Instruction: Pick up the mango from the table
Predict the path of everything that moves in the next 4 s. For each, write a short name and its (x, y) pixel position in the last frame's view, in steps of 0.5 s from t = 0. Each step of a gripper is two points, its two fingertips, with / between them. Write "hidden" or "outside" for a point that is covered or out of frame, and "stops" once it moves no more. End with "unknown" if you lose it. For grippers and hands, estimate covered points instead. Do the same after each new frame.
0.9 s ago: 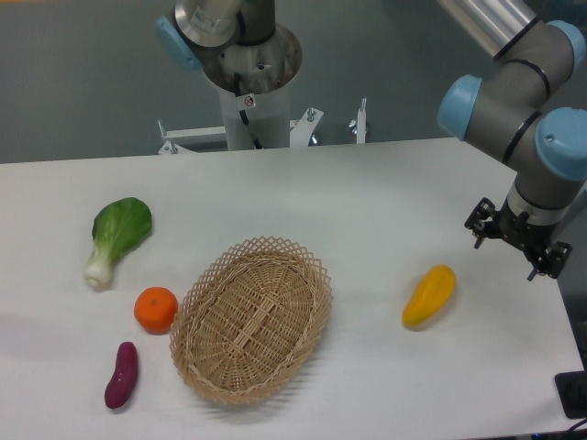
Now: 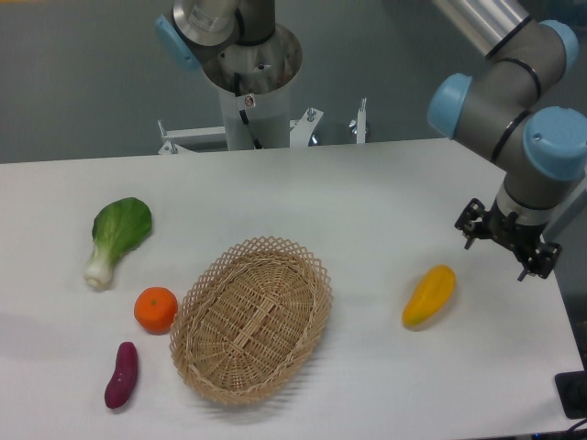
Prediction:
yellow mango: (429, 296) (429, 296) (429, 296) (429, 296) (426, 296) (425, 293) (432, 283) (457, 275) (484, 270)
gripper: (524, 275)/(475, 246) (477, 277)/(432, 247) (454, 296)/(412, 267) (450, 313)/(408, 286) (435, 312)/(399, 287) (427, 308)/(405, 294) (437, 300)/(415, 286) (461, 291)/(437, 277) (493, 284)/(467, 271)

